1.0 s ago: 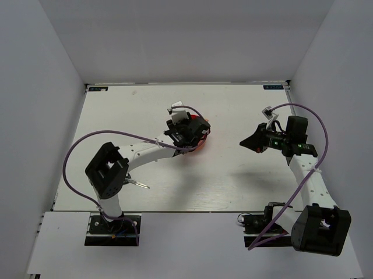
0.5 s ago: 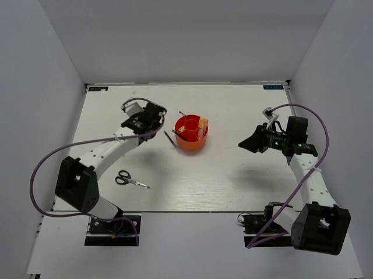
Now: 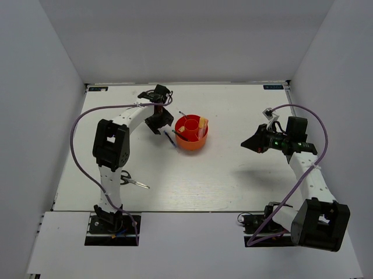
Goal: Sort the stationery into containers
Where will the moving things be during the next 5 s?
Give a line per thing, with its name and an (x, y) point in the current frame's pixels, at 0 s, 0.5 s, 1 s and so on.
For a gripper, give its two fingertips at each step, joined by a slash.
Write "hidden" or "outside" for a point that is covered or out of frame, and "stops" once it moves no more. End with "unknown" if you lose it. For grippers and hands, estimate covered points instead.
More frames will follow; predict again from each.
blue pen: (170, 139) (170, 139) (170, 139) (164, 157) (157, 153) (176, 139) hidden hidden hidden hidden (181, 134)
robot's left gripper: (160, 133)/(169, 126) (162, 140)/(170, 134) (164, 141)/(169, 138) (159, 150)/(159, 150) (154, 147)/(154, 147) (174, 127)/(174, 127) (179, 112)/(179, 112) (182, 116)/(182, 116) (180, 122)/(184, 121) (177, 123)/(177, 123) (116, 159)/(124, 150)
robot's right gripper: (241, 143)/(241, 143) (242, 143)/(242, 143) (244, 143)/(244, 143) (245, 142)/(245, 142) (244, 142)/(246, 141) (245, 142)/(245, 142) (245, 142)/(245, 142) (245, 142)/(245, 142) (243, 143)/(246, 142) (241, 143)/(249, 141) (245, 143)/(245, 143)

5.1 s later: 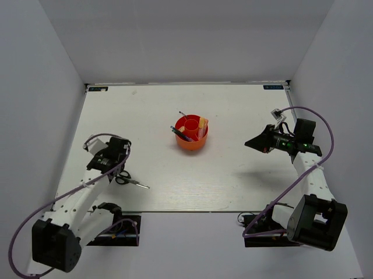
black-handled scissors: (131, 180) (131, 180) (131, 180) (129, 181) (129, 181) hidden hidden hidden (190, 115) (190, 119) (190, 119)
robot's left gripper: (114, 164)/(120, 157) (123, 173)/(127, 167) (124, 173)/(128, 168) (126, 172)/(126, 172) (130, 167)/(130, 167) (172, 112)/(172, 112) (198, 93)/(198, 93) (199, 100)/(199, 100) (195, 111)/(198, 112) (194, 115)/(202, 117) (154, 133)/(174, 135)
robot's right gripper: (245, 143)/(245, 143) (246, 142)/(246, 142) (246, 142)/(246, 142) (246, 142)/(246, 142) (246, 142)/(246, 142) (245, 143)/(245, 143) (246, 144)/(246, 144) (246, 144)/(246, 144) (246, 143)/(246, 143) (247, 143)/(248, 143) (248, 146)/(260, 143)

